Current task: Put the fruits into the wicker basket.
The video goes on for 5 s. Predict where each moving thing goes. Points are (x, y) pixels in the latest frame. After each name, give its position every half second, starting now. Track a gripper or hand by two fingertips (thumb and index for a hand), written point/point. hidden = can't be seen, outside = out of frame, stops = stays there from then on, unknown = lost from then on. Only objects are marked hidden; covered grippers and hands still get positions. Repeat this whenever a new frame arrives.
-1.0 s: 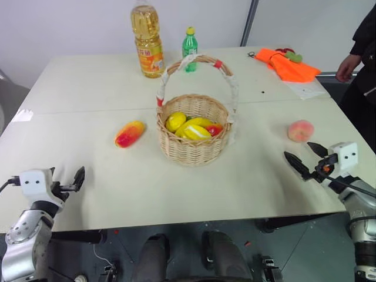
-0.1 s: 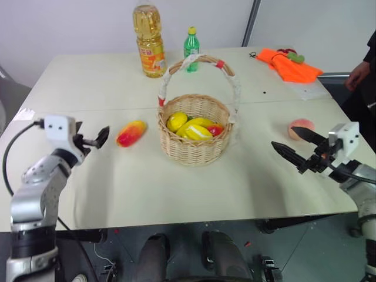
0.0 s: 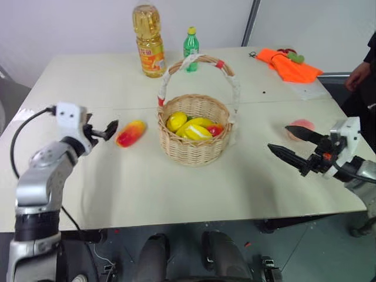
red-yellow mango: (130, 134) (130, 133) (137, 126) (179, 100) (184, 115) (188, 112) (188, 112) (188, 112) (188, 112) (193, 110) (277, 85)
pink peach: (301, 131) (301, 131) hidden (301, 131) (301, 131) (302, 130) (272, 113) (203, 118) (210, 127) (217, 125) (288, 101)
wicker basket with fruit: (196, 115) (196, 115) (196, 115) (196, 115) (196, 115) (196, 115) (196, 115) (196, 115) (196, 115) (203, 110) (284, 89)
left gripper: (92, 114)/(117, 120) (119, 122)/(138, 131) (128, 119)/(145, 131) (171, 96)/(188, 111) (184, 103)/(202, 126) (196, 118)/(211, 146) (154, 118)/(170, 140) (145, 119)/(161, 140) (152, 119)/(168, 141) (156, 120)/(172, 142) (162, 118)/(178, 140)
right gripper: (267, 145)/(285, 127) (241, 152)/(253, 123) (226, 155)/(236, 123) (245, 137)/(260, 113) (286, 123)/(312, 112) (290, 130)/(312, 122) (257, 123)/(278, 109) (190, 123)/(210, 102) (221, 125)/(239, 104) (229, 103)/(234, 101) (308, 96)/(312, 91)
human hand: (351, 90)/(345, 88) (349, 87)/(343, 84) (348, 87)/(342, 84) (351, 93)/(345, 90) (346, 90)/(340, 86) (349, 90)/(343, 87) (348, 90)/(342, 88) (352, 92)/(346, 88) (345, 90)/(340, 86) (351, 92)/(345, 89) (355, 83)/(349, 79)

